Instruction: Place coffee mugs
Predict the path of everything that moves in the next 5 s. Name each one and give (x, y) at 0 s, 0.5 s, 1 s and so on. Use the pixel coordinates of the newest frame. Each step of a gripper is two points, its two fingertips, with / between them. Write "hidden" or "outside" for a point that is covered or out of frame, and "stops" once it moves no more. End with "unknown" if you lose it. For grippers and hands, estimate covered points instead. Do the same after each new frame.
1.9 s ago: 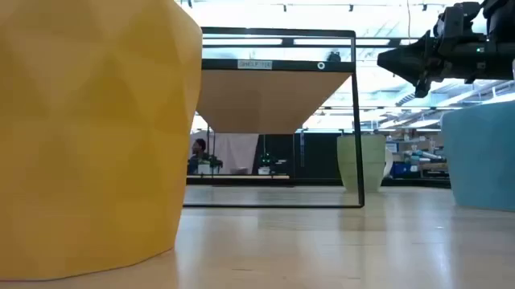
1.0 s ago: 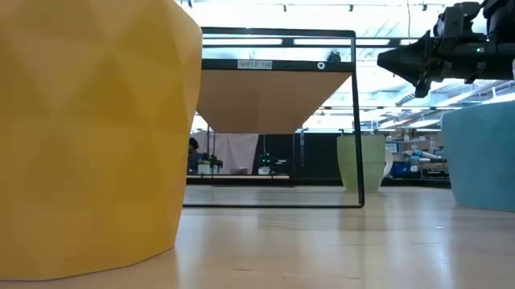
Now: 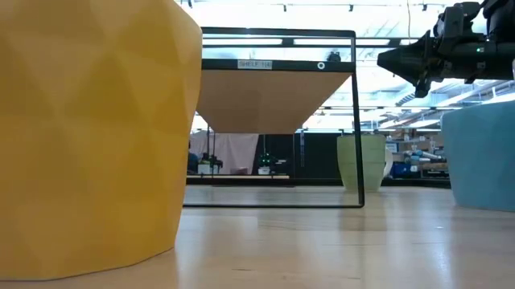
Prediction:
robot's left gripper: (141, 55)/(141, 55) (141, 53)/(141, 53) (136, 19)/(136, 19) (152, 31)/(152, 31) (167, 61)/(167, 61) (157, 87)/(159, 85) (157, 114)/(164, 110) (155, 139)/(160, 138) (157, 145)/(157, 145) (159, 115)/(158, 114) (184, 80)/(182, 81)
robot's right gripper: (376, 58)/(376, 62) (376, 58)/(376, 62) (378, 48)/(378, 53) (378, 48)/(376, 55) (367, 34)/(366, 39) (362, 33)/(362, 37) (349, 40)/(348, 43) (345, 43)/(344, 46) stops

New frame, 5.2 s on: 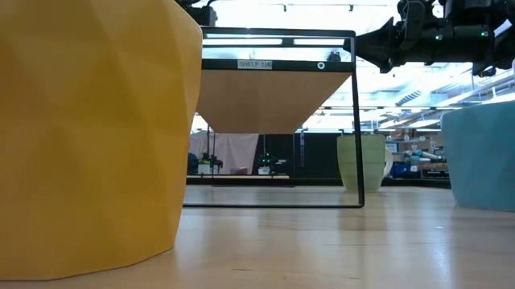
robot's left gripper: (196, 75)/(195, 75) (220, 62)/(219, 62) (223, 79)/(222, 79) (224, 81)/(223, 80) (224, 86)/(223, 86) (224, 89)/(221, 88) (229, 88)/(225, 88) (228, 88)/(224, 88) (233, 82)/(230, 82) (232, 74)/(228, 75) (204, 37)/(203, 26)

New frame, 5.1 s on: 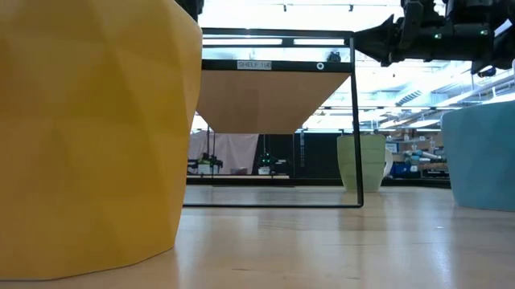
dark grey-green mug: hidden hidden hidden hidden hidden hidden hidden hidden hidden (187, 56) (213, 56)
robot's left gripper: (199, 29)/(198, 14) (145, 21)/(142, 8) (43, 51)/(46, 38) (12, 72)/(19, 65) (15, 90)/(20, 86) (4, 111)/(4, 110) (6, 114)/(6, 113) (60, 107)/(59, 107) (138, 77)/(138, 77) (189, 35)/(189, 33) (216, 51)/(217, 50)
robot's right gripper: (344, 37)/(344, 39) (343, 30)/(343, 32) (343, 29)/(342, 32) (344, 25)/(343, 27) (347, 23)/(344, 26) (348, 23)/(345, 26) (348, 25)/(345, 28) (349, 23)/(346, 26) (347, 34)/(344, 38) (345, 43)/(342, 46) (344, 43)/(342, 46)

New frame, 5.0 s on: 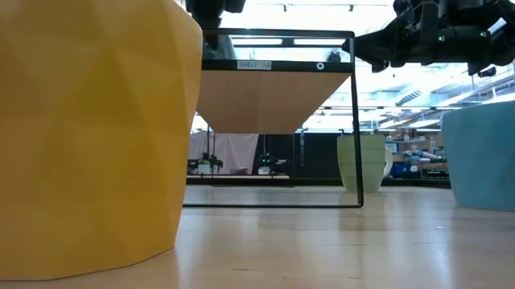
dark grey-green mug: (213, 56) (217, 67) (218, 67) (220, 72) (221, 73) (222, 74) (223, 73) stops
robot's left gripper: (216, 51)/(217, 50) (222, 63)/(222, 62) (223, 65)/(223, 64) (225, 71)/(226, 69) (227, 72)/(228, 70) (231, 72)/(232, 69) (233, 70)/(233, 67) (238, 69)/(238, 67) (238, 68)/(236, 66) (237, 68)/(235, 65) (241, 39)/(241, 35)

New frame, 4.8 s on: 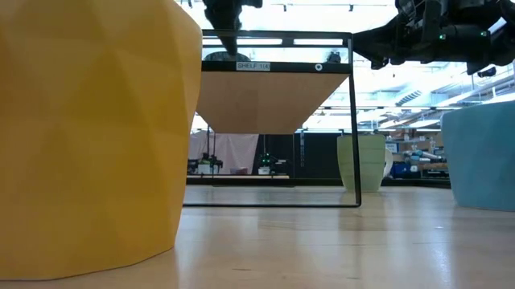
robot's left gripper: (237, 56)/(236, 53) (237, 16)/(236, 5) outside outside outside outside outside outside (45, 63)/(45, 62) (123, 49)/(123, 49) (178, 23)/(178, 22)
robot's right gripper: (345, 39)/(343, 42) (345, 39)/(343, 42) (345, 37)/(342, 39) (344, 29)/(343, 31) (344, 25)/(343, 27) (345, 22)/(344, 24) (345, 24)/(344, 26) (345, 24)/(344, 27) (345, 33)/(343, 36) (347, 39)/(344, 43) (349, 42)/(346, 46)

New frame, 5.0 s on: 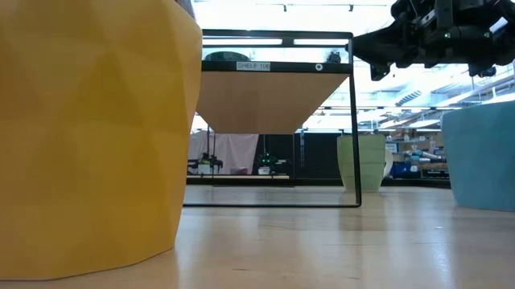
light purple mug: (171, 22) (199, 38) (211, 49) (214, 57) stops
robot's left gripper: (178, 23)/(178, 22) (205, 34)/(205, 34) (221, 43)/(221, 43) (221, 55)/(221, 54) (222, 60)/(223, 58) (221, 60)/(222, 55) (229, 34)/(230, 29) outside outside outside outside
robot's right gripper: (349, 42)/(346, 46) (349, 43)/(345, 48) (348, 44)/(345, 48) (347, 42)/(344, 46) (347, 42)/(344, 46) (347, 42)/(344, 46) (347, 42)/(344, 46) (345, 39)/(343, 42) (342, 34)/(341, 37) (342, 30)/(341, 33) (344, 29)/(342, 32)

